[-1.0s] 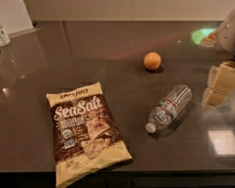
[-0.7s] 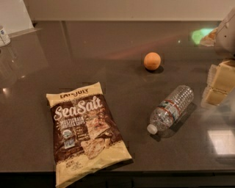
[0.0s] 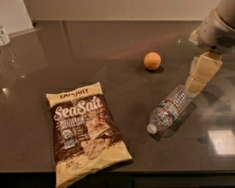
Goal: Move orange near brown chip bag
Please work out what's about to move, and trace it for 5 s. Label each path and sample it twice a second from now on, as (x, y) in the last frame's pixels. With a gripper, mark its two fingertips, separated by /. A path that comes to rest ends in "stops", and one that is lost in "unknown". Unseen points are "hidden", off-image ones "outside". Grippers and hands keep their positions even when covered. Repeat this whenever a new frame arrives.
orange: (152, 61) (152, 61) (152, 61) (152, 61) (152, 61) (152, 61) (152, 61) (150, 60) (149, 59) (139, 64) (129, 72)
robot gripper: (189, 95)/(190, 40) (169, 79)/(178, 36) (155, 70)/(169, 33) (148, 70)/(164, 35) (145, 70)/(162, 37) (145, 71)/(159, 44) (147, 69)/(151, 57) (146, 68)/(150, 56) (145, 67)/(148, 55) (137, 73)/(140, 59) (127, 81)/(130, 66)

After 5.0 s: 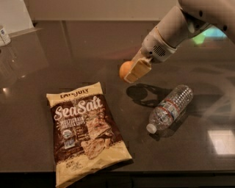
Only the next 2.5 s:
orange: (129, 72) (128, 78) (126, 85) (125, 90) stops
robot gripper: (127, 81)/(130, 66) (125, 88)/(128, 73) (124, 95)/(126, 81) (122, 100)/(125, 85) stops

